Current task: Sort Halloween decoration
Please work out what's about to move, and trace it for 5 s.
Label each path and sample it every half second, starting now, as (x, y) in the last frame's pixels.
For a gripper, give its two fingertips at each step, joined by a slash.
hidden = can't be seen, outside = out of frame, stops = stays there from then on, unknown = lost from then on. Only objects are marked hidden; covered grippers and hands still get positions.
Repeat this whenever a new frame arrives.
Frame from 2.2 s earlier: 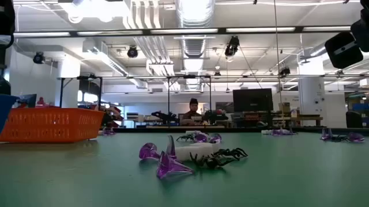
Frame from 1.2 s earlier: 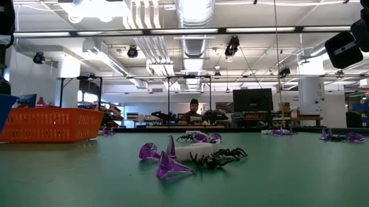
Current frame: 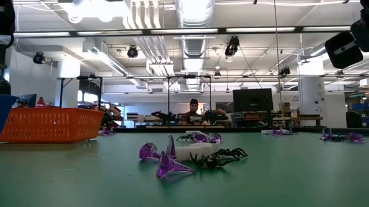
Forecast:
robot's right gripper: outside/(368, 27) outside/(368, 27) outside/(357, 30) (350, 25)/(336, 35) (329, 3)/(321, 16) (306, 23)/(302, 33) (305, 23)/(302, 34) (300, 30)/(298, 40) (298, 33)/(296, 43) stops

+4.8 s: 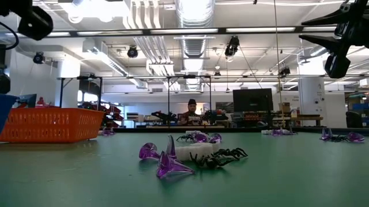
robot's left gripper: outside outside (77, 20)/(77, 13) (77, 5)/outside outside outside outside outside outside (73, 10)/(71, 4) (74, 7)/(73, 0)
robot's right gripper: (298, 33)/(296, 43) (298, 33)/(296, 43) (297, 34)/(296, 44) (297, 34)/(296, 43) (295, 32)/(294, 40) outside/(298, 8) outside outside (231, 0)/(233, 5) (236, 21)/(239, 25) (229, 43)/(233, 46)

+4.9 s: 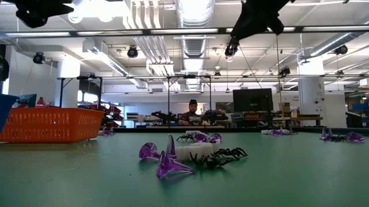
robot's left gripper: (74, 8)/(72, 1) outside outside outside outside outside outside (110, 6)/(113, 5) (109, 39)/(110, 37) (93, 78)/(93, 77) (92, 84)/(94, 83)
robot's right gripper: (230, 38)/(234, 41) (227, 50)/(231, 52) (218, 40)/(222, 44) (219, 39)/(222, 43) (233, 52)/(236, 54) (243, 49)/(245, 51) (243, 48)/(244, 49) (243, 45)/(244, 48) (240, 44)/(243, 48) stops

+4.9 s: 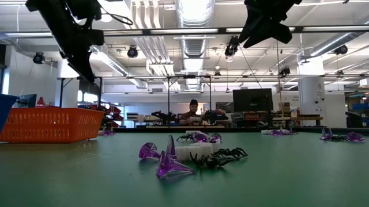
robot's left gripper: (92, 83)/(93, 83) (85, 98)/(92, 97) (86, 114)/(95, 114) (87, 126)/(97, 127) (87, 126)/(96, 127) (86, 129)/(92, 130) (90, 130)/(96, 131) (87, 131)/(93, 131) (88, 131)/(93, 131) stops

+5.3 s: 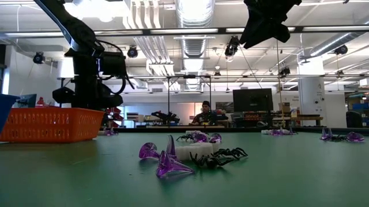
purple plastic gem: hidden (94, 95) (86, 91) (74, 84) hidden hidden hidden hidden hidden hidden hidden
robot's left gripper: (89, 131)/(90, 131) (99, 107)/(99, 107) (83, 77)/(83, 77) (73, 78)/(73, 78) (72, 85)/(72, 85) (64, 97)/(64, 97) (89, 74)/(87, 70) (90, 73)/(89, 69) (92, 71)/(90, 68) (95, 67)/(93, 63) (96, 66)/(94, 63)
robot's right gripper: (240, 45)/(243, 49) (240, 45)/(243, 49) (240, 45)/(243, 49) (239, 45)/(244, 49) (239, 45)/(244, 49) (239, 45)/(244, 49) (236, 62)/(241, 65) (236, 82)/(243, 86) (208, 97)/(216, 102) (198, 112)/(206, 116) (199, 127)/(207, 130)

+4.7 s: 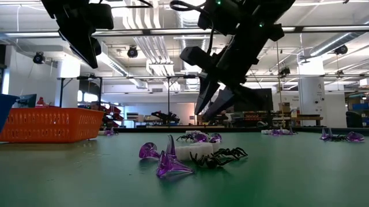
robot's right gripper: (198, 117)/(205, 121) (198, 131)/(206, 135) (201, 142)/(209, 145) (204, 133)/(205, 133) (200, 113)/(200, 113) (202, 118)/(203, 118) (199, 114)/(199, 115) (190, 97)/(191, 99) stops

